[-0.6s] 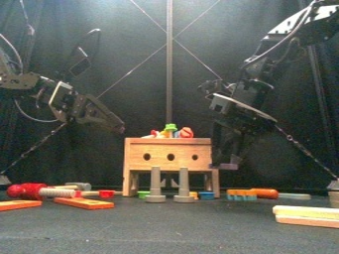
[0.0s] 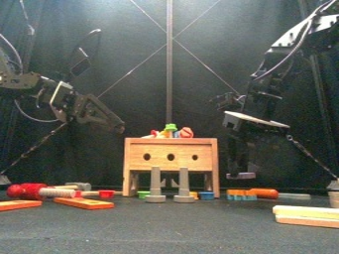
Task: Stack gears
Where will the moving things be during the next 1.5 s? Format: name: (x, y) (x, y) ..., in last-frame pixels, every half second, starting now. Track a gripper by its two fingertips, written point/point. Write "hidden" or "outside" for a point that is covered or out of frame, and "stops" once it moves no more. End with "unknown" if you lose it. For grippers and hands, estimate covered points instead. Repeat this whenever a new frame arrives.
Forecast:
purple gear: (241, 176) (239, 183) (241, 186) (241, 187)
right gripper: (234, 178)/(239, 176) (233, 185)/(238, 183) (234, 188)/(240, 186) (233, 188)/(241, 186)

